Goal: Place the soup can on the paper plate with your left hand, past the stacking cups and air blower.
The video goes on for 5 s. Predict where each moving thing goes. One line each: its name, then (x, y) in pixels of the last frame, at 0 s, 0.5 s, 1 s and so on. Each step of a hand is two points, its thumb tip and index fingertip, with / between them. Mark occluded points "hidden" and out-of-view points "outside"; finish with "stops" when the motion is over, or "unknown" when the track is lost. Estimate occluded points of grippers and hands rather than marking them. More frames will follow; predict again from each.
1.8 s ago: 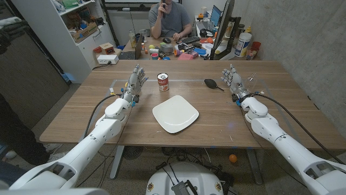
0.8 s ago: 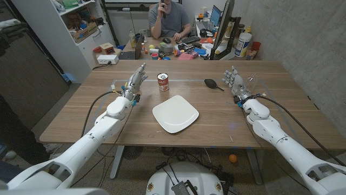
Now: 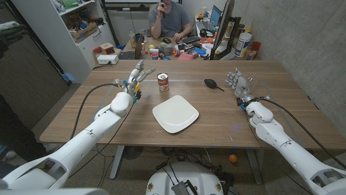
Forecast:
left robot hand: (155, 69)/(142, 61) (157, 70)/(143, 58) (163, 71)/(150, 57) (166, 74)/(155, 60) (170, 78)/(160, 64) (172, 81)/(163, 67) (172, 83)/(163, 68) (173, 85)/(164, 70) (174, 87)/(166, 71) (176, 88)/(171, 75) (174, 88)/(170, 76)
right robot hand: (237, 68)/(229, 73) (240, 69)/(231, 74) (241, 69)/(232, 74) (242, 70)/(233, 74) (243, 70)/(234, 75) (244, 70)/(236, 75) (244, 70)/(237, 75) stops

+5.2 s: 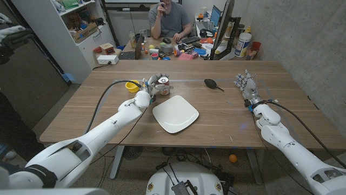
red and white soup can: (164, 86) (161, 83) (160, 79) (160, 75) (162, 72) (164, 72) (168, 73) (174, 75) (174, 80) (172, 85) (171, 90)
left robot hand: (173, 87)/(169, 76) (171, 83)/(167, 73) (170, 78)/(166, 68) (171, 74)/(166, 63) (172, 71)/(168, 60) (174, 71)/(170, 59) (177, 73)/(176, 61) (180, 75)/(182, 63) (179, 81)/(184, 69) (177, 87)/(184, 74) (176, 93)/(184, 80)

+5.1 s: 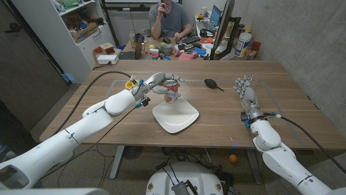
red and white soup can: (171, 92) (168, 95) (168, 99) (169, 102) (170, 104) (171, 105) (172, 106) (173, 107) (174, 107) (176, 108) (178, 109)
left robot hand: (175, 94)/(184, 81) (172, 96)/(180, 84) (172, 100)/(181, 89) (173, 104)/(182, 93) (174, 106)/(183, 95) (175, 107)/(183, 96) (176, 108)/(183, 96) (177, 108)/(184, 95) (180, 107)/(184, 93) (183, 106)/(185, 91) (187, 104)/(185, 88)

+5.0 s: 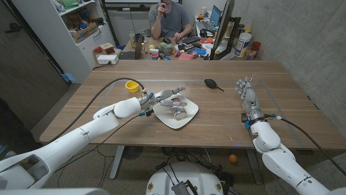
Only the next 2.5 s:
left robot hand: (187, 104)/(185, 88) (187, 98)/(185, 82) (187, 92)/(185, 75) (188, 86)/(185, 69) (187, 81)/(184, 64) (187, 77)/(183, 60)

